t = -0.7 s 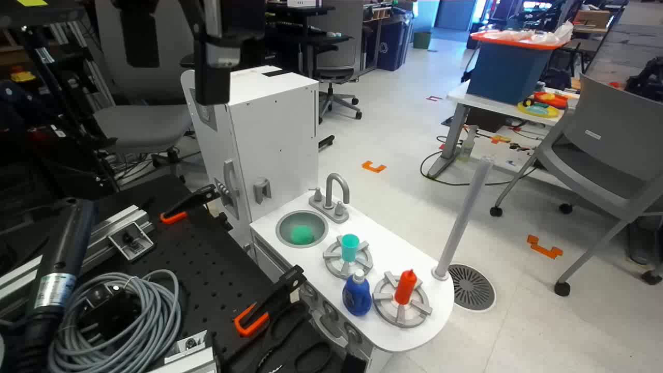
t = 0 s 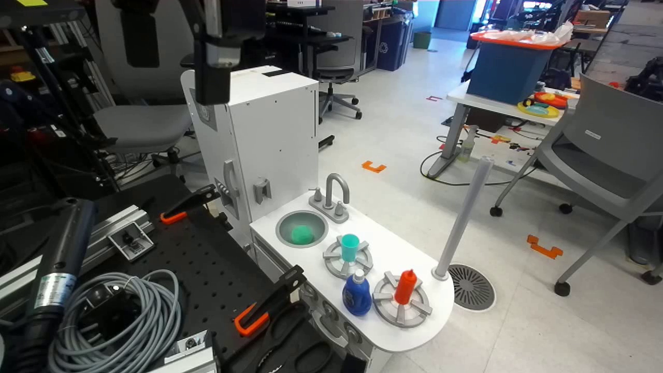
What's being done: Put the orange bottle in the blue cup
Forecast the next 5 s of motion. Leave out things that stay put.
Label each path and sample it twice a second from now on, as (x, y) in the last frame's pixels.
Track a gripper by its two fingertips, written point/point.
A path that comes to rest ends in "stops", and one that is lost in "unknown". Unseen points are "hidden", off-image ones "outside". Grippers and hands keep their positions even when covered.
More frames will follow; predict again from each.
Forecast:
orange bottle: (405, 287) (405, 287) (405, 287) (405, 287) (405, 287) (405, 287) (405, 287) (405, 287) (405, 287) (401, 273) (376, 225)
gripper: (212, 102)/(149, 69) (223, 113)/(165, 81) (317, 125)/(273, 107) (373, 161)/(336, 144) (405, 217)/(374, 192) (412, 279)/(385, 249) (418, 295)/(391, 268) (423, 286)/(396, 263) (416, 291)/(398, 275) (412, 279)/(402, 271) (383, 226)/(374, 218)

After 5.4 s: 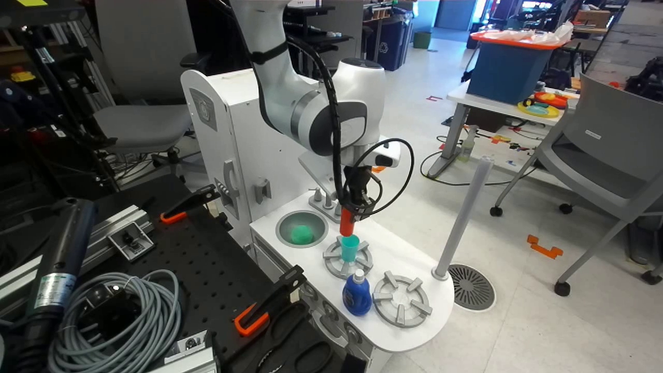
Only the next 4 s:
orange bottle: (347, 219) (342, 219) (352, 223) (355, 228) (352, 232) (355, 238) (353, 241) (352, 243) (350, 246)
gripper: (354, 222)/(346, 214) (348, 222)/(340, 213) (358, 226)/(350, 217) (361, 231)/(353, 222) (357, 236)/(349, 228) (361, 242)/(353, 234) (357, 242)/(349, 234) (360, 246)/(348, 234) (358, 249)/(338, 231)

